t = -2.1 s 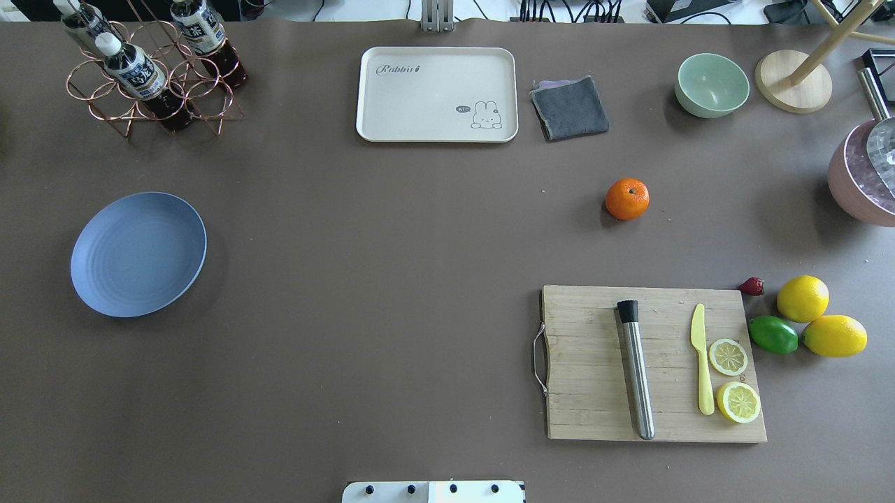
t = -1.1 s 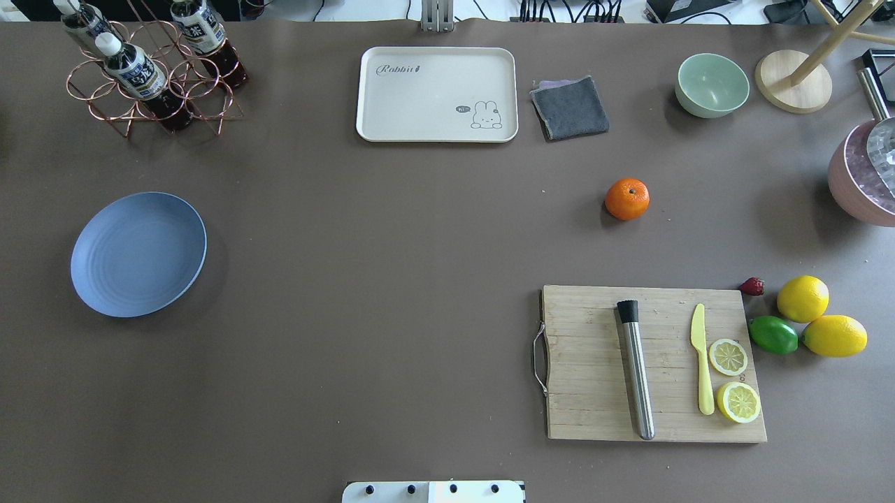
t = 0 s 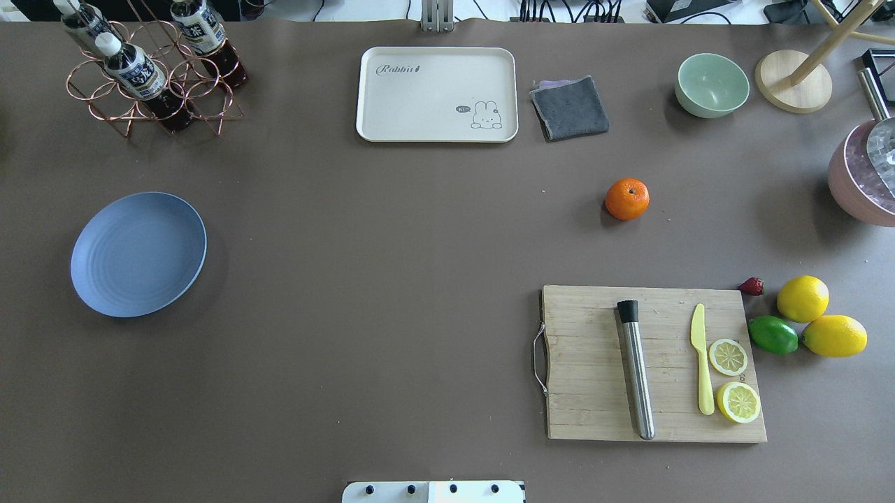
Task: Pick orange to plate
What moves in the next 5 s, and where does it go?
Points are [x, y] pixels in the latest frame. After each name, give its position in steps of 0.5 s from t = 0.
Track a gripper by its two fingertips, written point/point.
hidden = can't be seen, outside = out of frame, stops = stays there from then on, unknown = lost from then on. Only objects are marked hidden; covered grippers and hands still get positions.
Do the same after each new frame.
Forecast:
blue plate: [138, 254] [138, 254] [138, 254] [138, 254] [138, 254] [138, 254] [138, 254] [139, 254] [151, 247] [183, 222] [276, 199]
robot's left gripper: outside outside outside outside outside outside/[15, 212] [52, 238]/[91, 241] [74, 241]/[104, 243] [97, 239]/[108, 240] [115, 228]/[116, 228] [209, 203]/[210, 203]
robot's right gripper: outside outside outside outside outside outside [883, 191]/outside stops

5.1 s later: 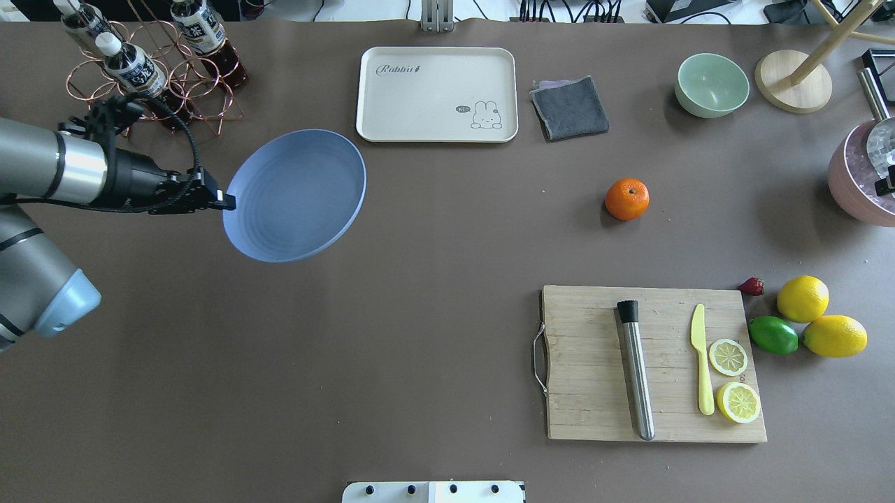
blue plate: [295, 196] [411, 232] [434, 240] stops
orange: [626, 198] [626, 198] [626, 198] [626, 198] [626, 198] [626, 198] [626, 198] [626, 198] [626, 198] [626, 198] [584, 203]
robot's left gripper: [230, 204]/[232, 204] [349, 239]/[351, 238] [367, 245]/[369, 244] [354, 234]/[373, 229] [222, 185]/[270, 179] [26, 137]/[71, 142] outside outside stops
robot's right gripper: [880, 190]/outside [880, 190]/outside [880, 190]/outside [869, 186]/outside [778, 175]/[832, 171] [680, 178]/[733, 175] [628, 179]/[678, 177] [606, 187]/[655, 184] [603, 199]/[651, 196] [602, 205]/[649, 201] [591, 197]/[630, 197]

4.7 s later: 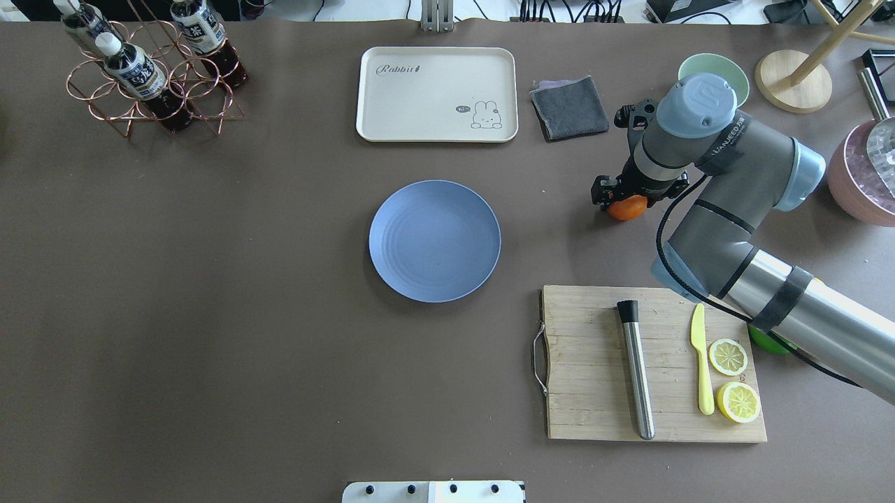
orange: [626, 198] [562, 206] [498, 213] [443, 224] [434, 239] stops
robot's right gripper: [603, 205]/[646, 202] [574, 188]/[614, 191] [492, 193]/[531, 206] [423, 220]/[461, 235] [416, 237]/[453, 251] [415, 237]/[454, 250] [428, 195]/[478, 208] [570, 129]/[626, 133] [801, 130]/[862, 118] outside outside

